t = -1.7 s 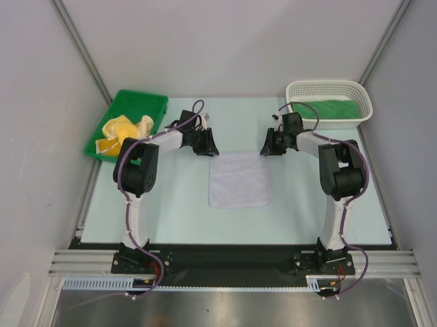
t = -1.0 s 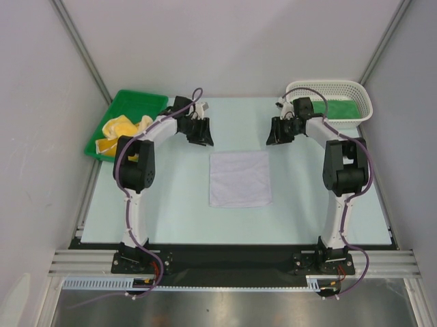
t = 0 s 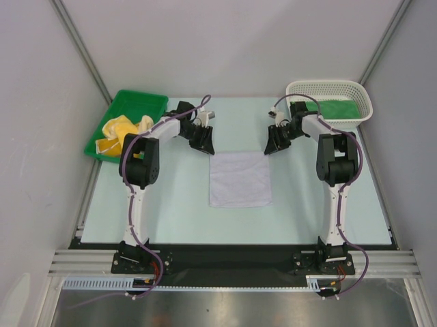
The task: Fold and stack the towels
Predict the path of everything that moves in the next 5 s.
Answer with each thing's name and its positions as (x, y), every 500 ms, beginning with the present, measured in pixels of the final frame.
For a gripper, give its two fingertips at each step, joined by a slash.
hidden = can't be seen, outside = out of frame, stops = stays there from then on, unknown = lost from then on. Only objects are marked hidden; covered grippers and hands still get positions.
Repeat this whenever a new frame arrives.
lavender towel: (240, 180) (238, 175) (237, 171) (236, 167) (235, 167) (235, 169) (235, 173) (236, 178) stops
robot's left gripper: (209, 153)/(214, 154) (212, 154)/(215, 155) (212, 149)/(212, 149) (209, 142)/(209, 142) (208, 137)/(208, 137) (207, 150)/(207, 150) (206, 163)/(206, 163) (207, 177)/(207, 177) (205, 181)/(207, 182) (214, 175)/(218, 175) (209, 191)/(212, 191)
robot's right gripper: (265, 153)/(269, 153) (265, 152)/(267, 152) (265, 147)/(265, 147) (264, 138)/(264, 138) (264, 138)/(264, 138) (267, 148)/(267, 148) (266, 163)/(266, 163) (267, 174)/(267, 174) (267, 179)/(271, 179) (259, 169)/(262, 169) (261, 184)/(264, 184)

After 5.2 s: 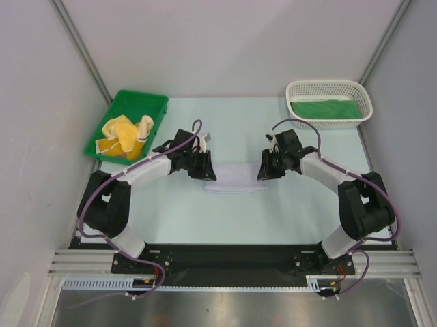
lavender towel: (236, 178) (236, 179) (236, 179) (236, 179) (236, 179) (236, 179) (236, 179) (235, 179) (234, 179) (242, 169) (255, 152)
robot's left gripper: (212, 179)/(216, 179) (216, 194)/(219, 194) (214, 181)/(219, 180) (205, 177)/(210, 176) (208, 177)/(213, 176) (207, 190)/(212, 190) (205, 167)/(212, 166) (204, 175)/(209, 174) (203, 174)/(208, 173) (191, 159)/(197, 158) (190, 152)/(196, 151)
robot's right gripper: (258, 178)/(261, 178) (249, 190)/(252, 190) (254, 184)/(257, 184) (261, 185)/(264, 186) (260, 163)/(264, 164) (264, 165)/(267, 165) (259, 174)/(271, 175) (257, 177)/(268, 178) (255, 178)/(263, 178) (262, 179)/(262, 179) (278, 137)/(278, 137)

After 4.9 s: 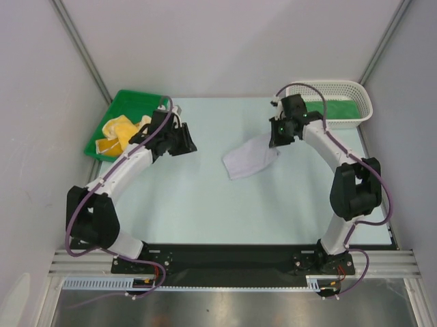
lavender towel: (251, 157) (286, 124) (310, 112) (319, 108) (322, 108) stops
brown and yellow bear towel: (124, 141) (124, 141) (124, 141) (124, 141) (124, 141) (124, 141) (124, 141) (125, 142) (127, 143) (128, 143) (143, 113)
robot's left gripper: (189, 150)/(196, 149) (195, 156)/(201, 155) (198, 157)/(205, 156) (201, 156)/(207, 155) (202, 156)/(208, 155) (197, 154)/(203, 154) (144, 118)/(154, 115) (126, 143)/(134, 139) (140, 145)/(147, 142) (144, 145)/(146, 144) (139, 71)/(139, 71)
robot's right gripper: (272, 145)/(272, 145) (307, 113)/(307, 113) (333, 101)/(333, 101) (342, 99)/(342, 99) (341, 104)/(353, 107) (342, 91)/(361, 97) (248, 119)/(269, 120) (230, 154)/(249, 152) (231, 152)/(250, 150) (228, 159)/(247, 155) (230, 157)/(249, 153)

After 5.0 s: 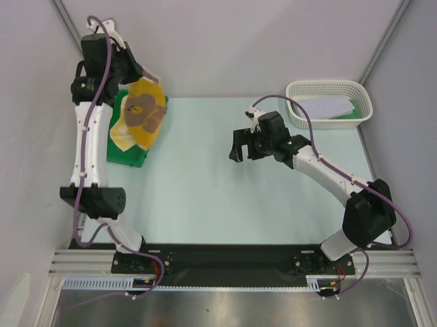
brown and yellow bear towel: (144, 111) (200, 159) (221, 181) (221, 181) (221, 181) (221, 181) (215, 174) (205, 170) stops
pale yellow towel: (126, 127) (132, 124) stops
robot's left gripper: (141, 69)/(141, 69) (211, 163)/(211, 163) (200, 170)/(209, 170) (191, 159)/(199, 157) (198, 167)/(206, 166) (204, 160)/(205, 160) (198, 148)/(198, 148) (185, 146)/(185, 146) stops
robot's right gripper: (230, 156)/(250, 152) (259, 150)/(281, 151) (255, 166)/(264, 166) (242, 153)/(253, 152) (247, 149)/(257, 149) (245, 149)/(257, 147) (246, 147)/(257, 144) (234, 151)/(240, 149) (230, 147)/(234, 146) (230, 147)/(233, 147) (237, 151)/(237, 151)

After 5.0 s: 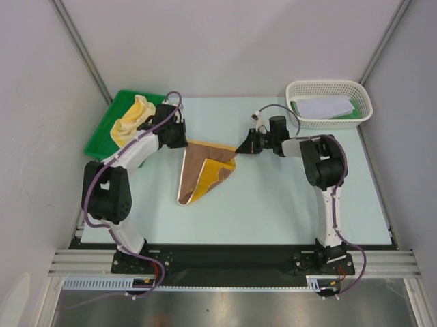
brown and yellow bear towel: (204, 170) (221, 179) (238, 188) (237, 184) (230, 165) (226, 162) (225, 176) (224, 177) stops
robot's left gripper: (187, 145)/(187, 145) (192, 102)/(192, 102) (197, 132)/(197, 132) (201, 108)/(201, 108) (207, 99)/(207, 99) (202, 121)/(202, 121) (197, 152)/(197, 152) (197, 167)/(197, 167) (194, 179)/(194, 179) (195, 181)/(195, 181) (185, 191)/(191, 189)
robot's right gripper: (237, 151)/(237, 151) (266, 94)/(266, 94) (302, 132)/(302, 132) (274, 111)/(274, 111) (261, 104)/(261, 104) (256, 131)/(256, 131) (254, 161)/(254, 161) (255, 174)/(255, 174) (255, 184)/(255, 184) (255, 190)/(255, 190) (254, 204)/(260, 203)

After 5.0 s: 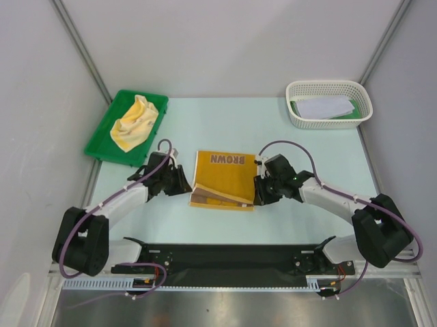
robot's left gripper: (186, 191)/(191, 190) (186, 186)/(192, 184) (189, 198)/(195, 197) (193, 199)/(193, 199) (190, 196)/(190, 196) (190, 198)/(190, 198) (190, 198)/(190, 198) (187, 198)/(187, 198) (187, 199)/(187, 199) (192, 198)/(192, 198) (191, 179)/(198, 178)
robot's right gripper: (254, 203)/(259, 202) (253, 198)/(259, 198) (255, 202)/(261, 202) (254, 201)/(259, 202) (253, 203)/(260, 203) (250, 203)/(256, 204) (248, 206)/(254, 207) (247, 206)/(254, 207) (245, 208)/(250, 209) (252, 209)/(254, 209) (257, 191)/(260, 192)

